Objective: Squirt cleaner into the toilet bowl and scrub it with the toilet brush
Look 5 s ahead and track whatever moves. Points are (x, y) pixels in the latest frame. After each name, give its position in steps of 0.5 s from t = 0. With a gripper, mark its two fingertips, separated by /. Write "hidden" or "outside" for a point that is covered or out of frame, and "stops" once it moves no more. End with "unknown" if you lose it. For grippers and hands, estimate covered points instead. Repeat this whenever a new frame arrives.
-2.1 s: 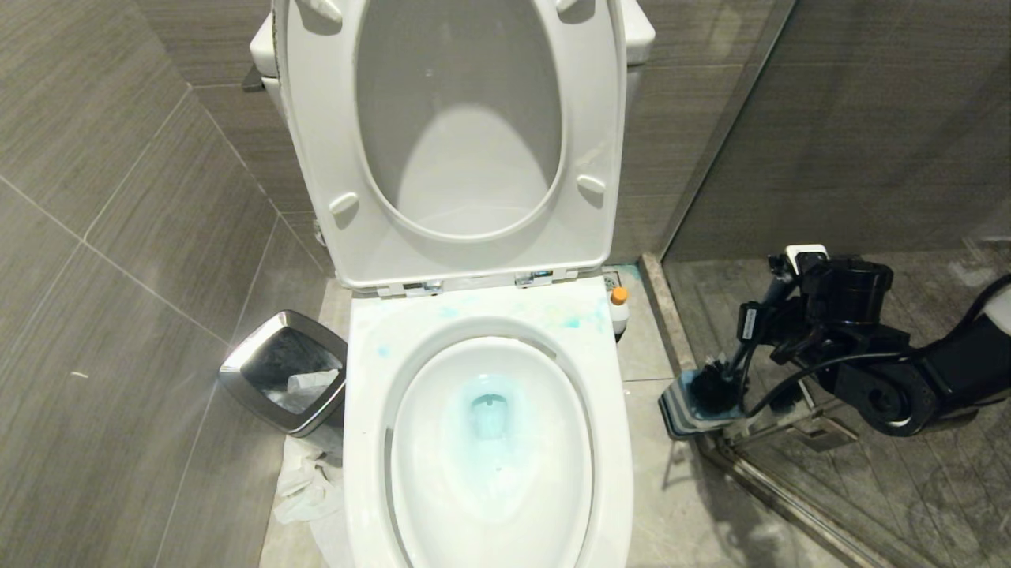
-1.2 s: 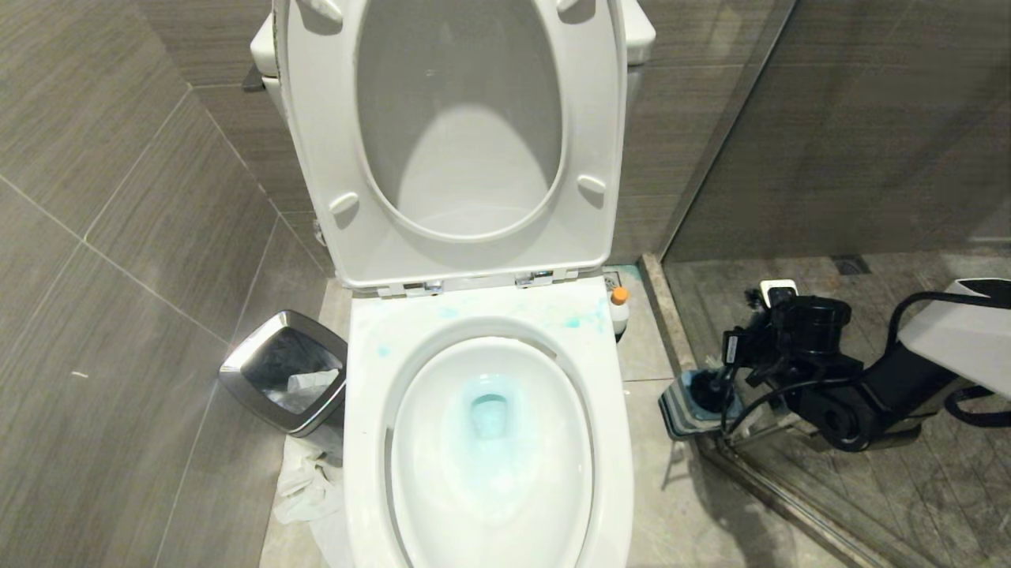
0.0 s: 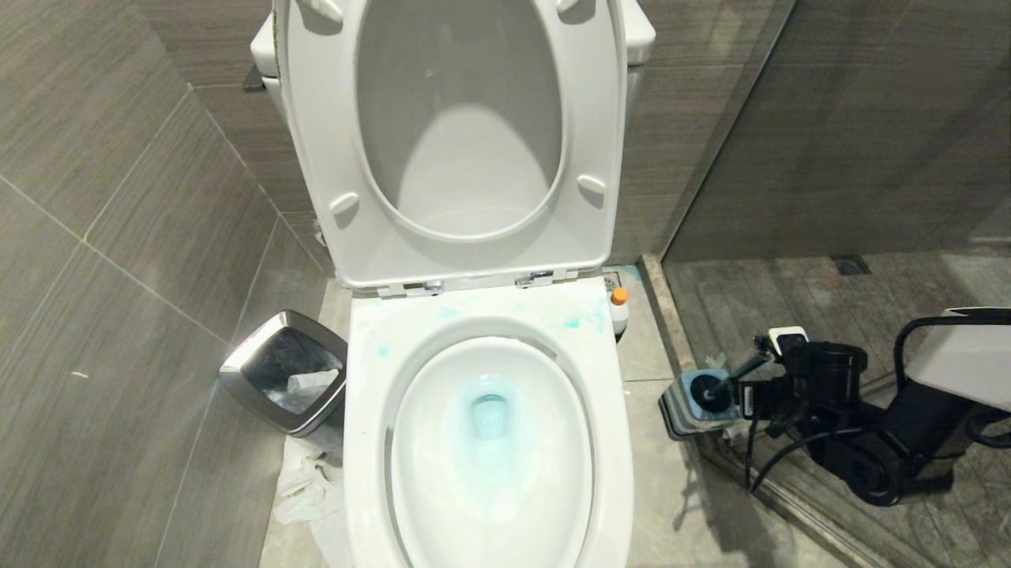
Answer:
robot's right gripper: (735, 382)/(792, 380) (759, 387)/(835, 384) (814, 358)/(867, 356) (886, 339)/(888, 339) (983, 387)/(985, 387) outside outside outside outside stops

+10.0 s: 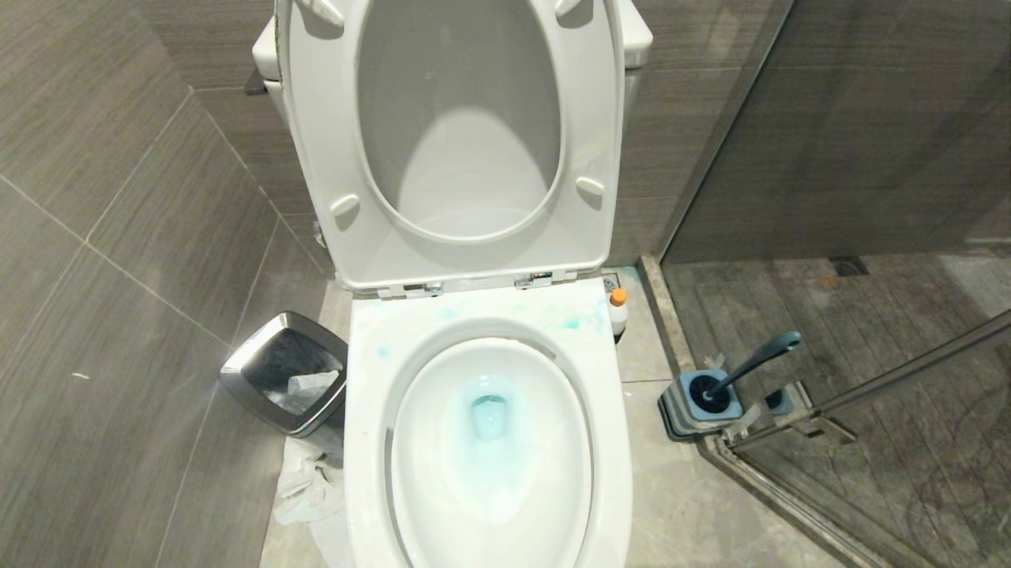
white tissue wad: hidden hidden hidden hidden hidden hidden hidden (140, 247) (147, 203) (153, 174) (149, 124)
robot's left gripper: outside outside outside outside outside outside (46, 292)/(48, 292) (183, 217)/(186, 217) (170, 183)/(172, 183) (176, 169)/(178, 169) (166, 118)/(168, 117)

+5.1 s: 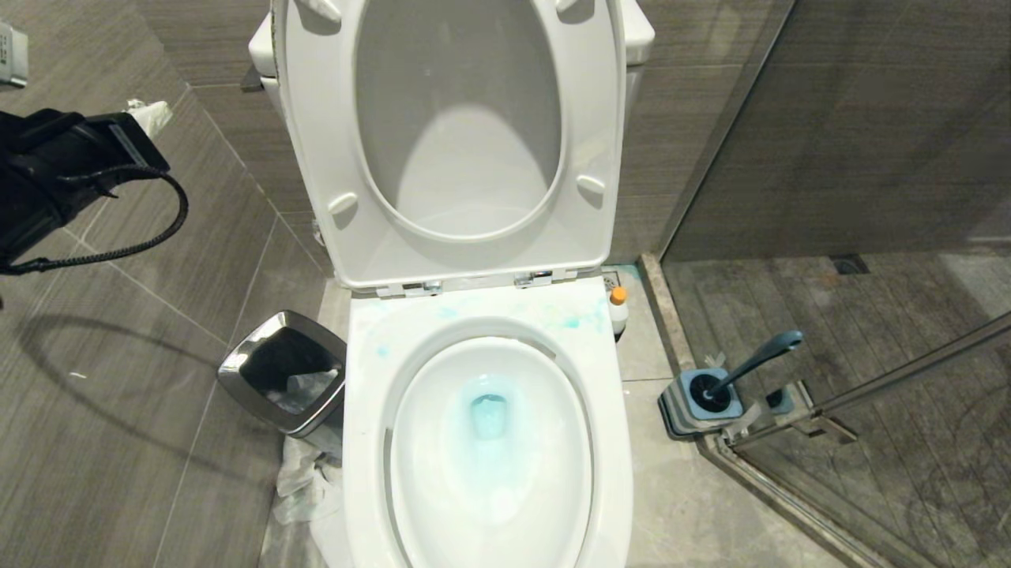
white tissue wad: (149, 117) (180, 86) (205, 71) (219, 78) (215, 60) (204, 32) (221, 50) (236, 65) (245, 80) (253, 88) (262, 99)
metal flush lever: (253, 80) (253, 80) (253, 80) (253, 80) (253, 80) (253, 80) (253, 80) (254, 82) (260, 92) (267, 100) (275, 107)
robot's left gripper: (166, 112)/(167, 112) (206, 84)/(208, 83) (217, 63)/(219, 63) (234, 74)/(236, 74) (230, 56)/(232, 56) (214, 26)/(216, 25) (229, 43)/(231, 42) (244, 56)/(246, 56) (266, 92)/(268, 92) (294, 125)/(296, 125) (317, 142)/(319, 142)

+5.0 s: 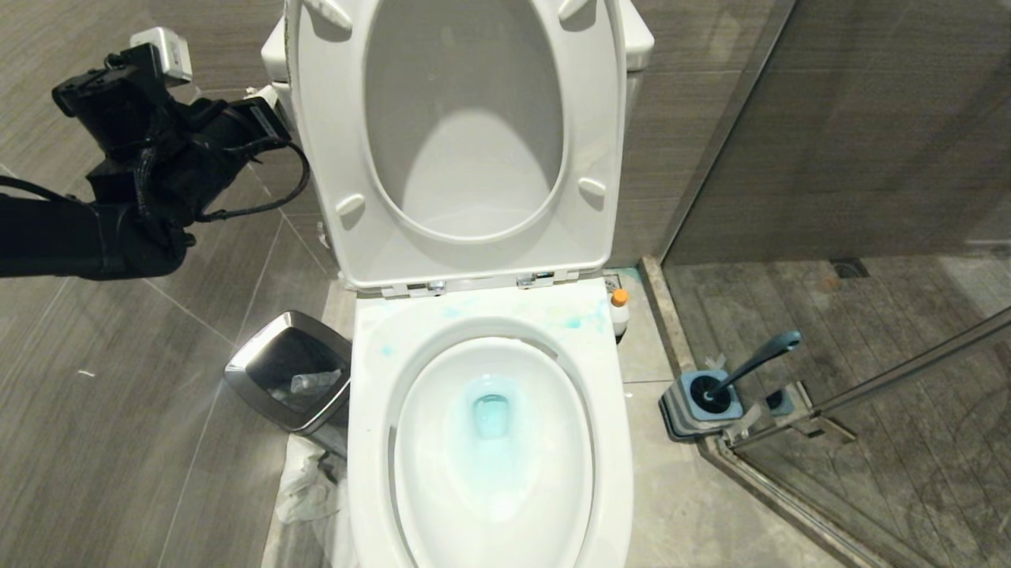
white tissue wad: (262, 99) (265, 103) (264, 101) (226, 62) hidden hidden hidden (191, 2) (210, 11) (222, 16) (224, 7)
metal flush lever: (275, 107) (277, 109) (275, 107) (261, 89) (251, 78) stops
robot's left gripper: (317, 142)/(319, 142) (323, 149)/(324, 149) (318, 142)/(320, 141) (274, 92)/(276, 92) outside outside outside outside (252, 2)/(253, 2) (253, 6)/(254, 5) outside

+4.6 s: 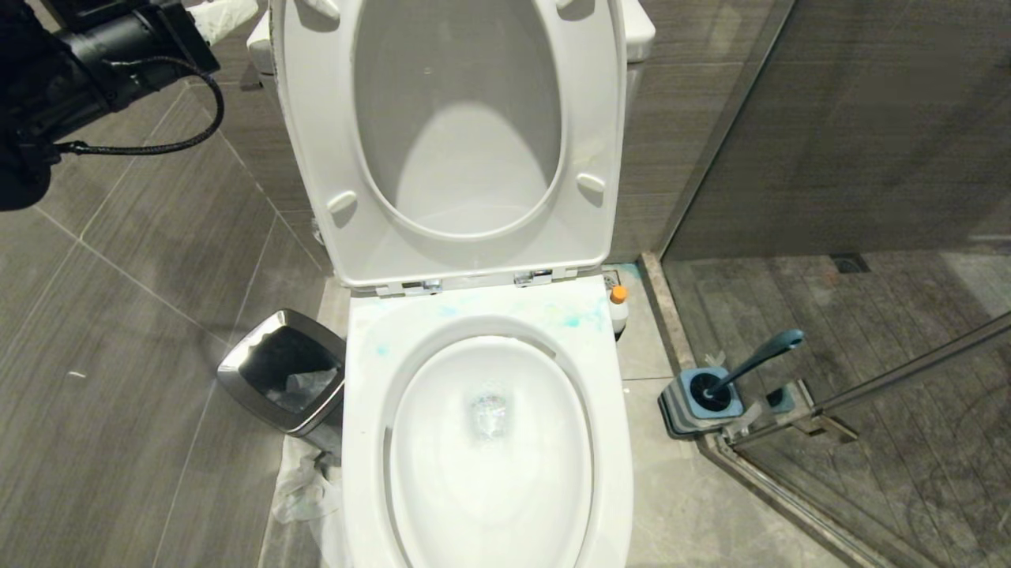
robot's left gripper: (255, 9)/(257, 9) outside outside outside outside outside outside outside outside stops

